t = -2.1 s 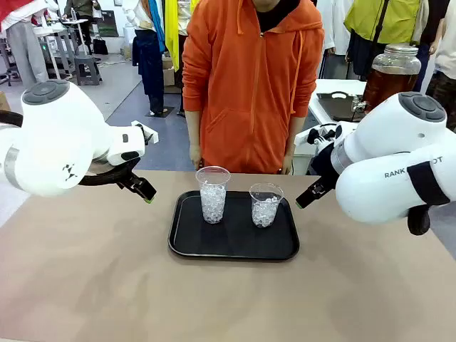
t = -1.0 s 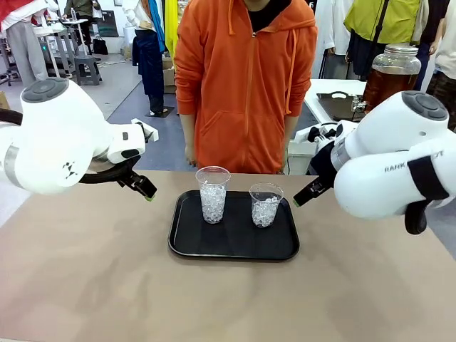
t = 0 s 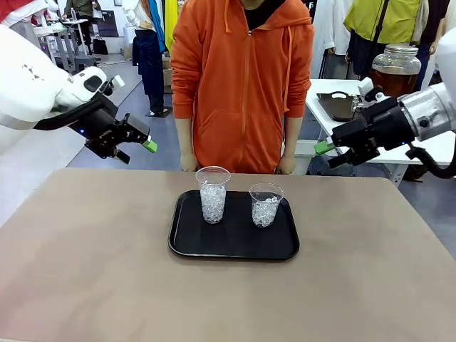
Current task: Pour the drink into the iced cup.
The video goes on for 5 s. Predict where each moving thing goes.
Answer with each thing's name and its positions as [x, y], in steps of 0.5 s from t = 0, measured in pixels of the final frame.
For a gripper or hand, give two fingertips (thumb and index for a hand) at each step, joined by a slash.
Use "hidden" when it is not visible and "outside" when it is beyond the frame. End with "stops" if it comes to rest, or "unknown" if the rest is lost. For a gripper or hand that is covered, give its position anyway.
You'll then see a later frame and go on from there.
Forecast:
hand on the left: [195, 169]/[190, 172] [195, 169]/[190, 172] [195, 169]/[190, 172] [195, 169]/[191, 172] [196, 168]/[192, 172] [199, 168]/[195, 172] [203, 169]/[199, 172] [205, 168]/[201, 172] [204, 166]/[202, 170] [203, 166]/[201, 169] [198, 167]/[196, 171]
hand on the right: [279, 170]/[283, 174] [279, 170]/[283, 174] [279, 170]/[283, 174] [280, 170]/[284, 174] [281, 171]/[285, 175] [284, 171]/[288, 175] [297, 167]/[300, 171] [299, 138]/[298, 147] [284, 139]/[279, 158] [274, 154]/[269, 177] [273, 153]/[269, 177]
robot's left gripper: [154, 149]/[130, 159] [151, 158]/[132, 173] [151, 159]/[131, 173] [136, 139]/[124, 162] [135, 135]/[132, 163] [143, 134]/[141, 163] stops
robot's right gripper: [328, 166]/[313, 151] [327, 177]/[320, 157] [330, 179]/[322, 160] [331, 172]/[327, 144] [330, 169]/[334, 137] [327, 171]/[330, 141] [327, 171]/[330, 141] [327, 171]/[330, 141] [327, 171]/[330, 141] [327, 171]/[330, 141] [327, 167]/[332, 141]

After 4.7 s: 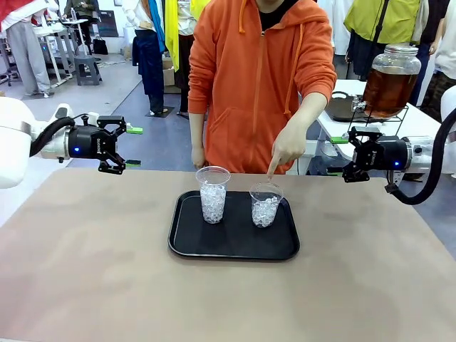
hand on the left: [202, 166]/[200, 170] [196, 168]/[194, 172] [190, 170]/[187, 173] [187, 171]/[183, 175] stops
hand on the right: [274, 155]/[269, 179] [273, 152]/[269, 175] [272, 153]/[269, 178] [272, 153]/[271, 179] [271, 154]/[270, 180] [268, 156]/[268, 180] [267, 155]/[267, 179] [267, 154]/[266, 177] [267, 153]/[265, 174] [280, 154]/[283, 164] [279, 168]/[283, 173]
robot's right gripper: [327, 171]/[330, 141] [327, 163]/[333, 144] [325, 170]/[334, 163] [324, 168]/[333, 164] [314, 176]/[319, 193] [305, 185]/[308, 206] [307, 185]/[310, 205] [295, 191]/[300, 211] [286, 195]/[291, 215] [279, 195]/[282, 214] [273, 196]/[276, 215]

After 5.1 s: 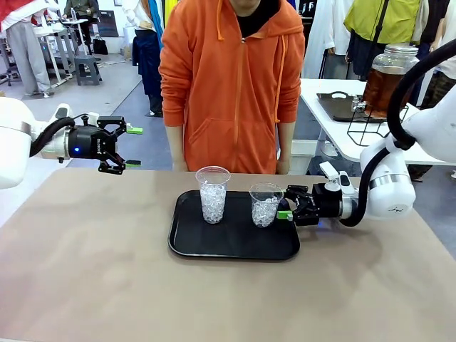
short clear plastic cup with ice: [266, 205] [266, 205] [265, 206] [266, 202] [270, 167] [271, 141] [271, 146] stops
hand on the left: [186, 173]/[182, 177] [190, 173]/[186, 177] [199, 171]/[195, 175] [204, 170]/[200, 174] [205, 169]/[201, 173] [206, 169]/[202, 173] [204, 169]/[200, 173] [203, 168]/[200, 172] stops
hand on the right: [278, 172]/[281, 176] [282, 173]/[286, 177] [288, 173]/[292, 177] [292, 172]/[296, 177] [294, 172]/[298, 177] [294, 172]/[298, 177] [291, 172]/[295, 177] [271, 114]/[263, 106] [260, 124]/[276, 120] [254, 131]/[283, 131] [256, 133]/[281, 132]
robot's right gripper: [271, 197]/[275, 216] [262, 197]/[266, 216] [256, 199]/[260, 216] [255, 198]/[259, 213] [260, 157]/[263, 170] [262, 132]/[264, 144] [262, 138]/[264, 149] stops

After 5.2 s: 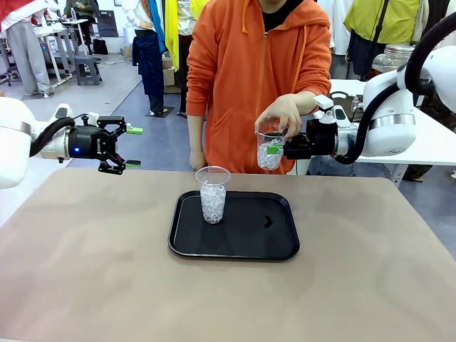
short clear plastic cup with ice: [271, 146] [271, 146] [268, 145] [268, 145] [270, 146] [272, 146] [277, 142] [284, 134] [305, 120] [329, 119] [341, 123]
hand on the left: [201, 167]/[199, 171] [202, 168]/[198, 172] [202, 168]/[198, 172] [201, 168]/[198, 172] [201, 168]/[197, 172] [201, 168]/[197, 172] [219, 163]/[218, 169] [249, 155]/[254, 165] [316, 120]/[318, 123] [340, 114]/[341, 122] [358, 99]/[360, 105]
hand on the right: [256, 133]/[281, 132] [256, 133]/[281, 130] [253, 131]/[277, 131] [254, 130]/[277, 134] [257, 130]/[280, 136] [260, 130]/[282, 136] [265, 127]/[288, 133] [274, 120]/[296, 126] [296, 111]/[319, 109] [321, 108]/[336, 108] [333, 120]/[345, 112]
robot's right gripper: [262, 137]/[264, 148] [262, 137]/[264, 148] [271, 138]/[275, 151] [295, 153]/[300, 168] [313, 169]/[320, 186] [316, 175]/[324, 192] stops

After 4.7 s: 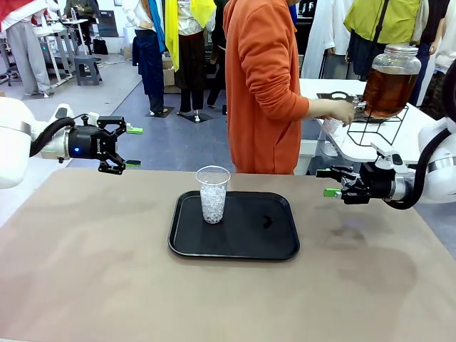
short clear plastic cup with ice: [334, 120] [345, 125] [347, 125] [347, 125] [347, 125] [347, 125] [347, 125] [346, 125] [345, 123] [336, 118] [335, 97]
hand on the left: [352, 108]/[353, 117] [362, 93]/[366, 97] [366, 92]/[368, 95] [367, 93]/[370, 97] [368, 94]/[371, 97] [368, 91]/[371, 87] [367, 91]/[369, 86] [366, 90]/[367, 84] [361, 93]/[357, 87] [345, 113]/[347, 115] [311, 152]/[311, 157]
hand on the right: [324, 116]/[339, 111] [339, 122]/[349, 113] [341, 122]/[351, 113] [341, 122]/[351, 114] [341, 123]/[351, 114] [341, 122]/[351, 114] [341, 122]/[351, 114] [341, 122]/[351, 114] [338, 121]/[349, 114] [330, 115]/[341, 107] [333, 94]/[340, 87]

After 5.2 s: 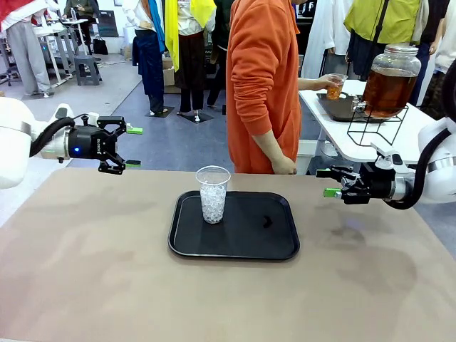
short clear plastic cup with ice: [336, 87] [342, 91] [344, 95] stops
hand on the left: [296, 170]/[294, 174] [283, 176]/[279, 180] [276, 177]/[272, 182] [275, 177]/[271, 182] [271, 177]/[266, 182] [247, 177]/[242, 181] [224, 171]/[219, 177] [197, 161]/[192, 167] [187, 123]/[190, 138] [213, 142]/[215, 164] [216, 145]/[216, 168]
hand on the right: [336, 85]/[341, 78] [344, 89]/[348, 85] [344, 92]/[347, 88] [331, 87]/[324, 78] [304, 129]/[302, 134] [297, 146]/[296, 150] [286, 160]/[287, 165] [277, 169]/[280, 174] [285, 172]/[289, 176] [290, 172]/[293, 176] [292, 172]/[296, 176]

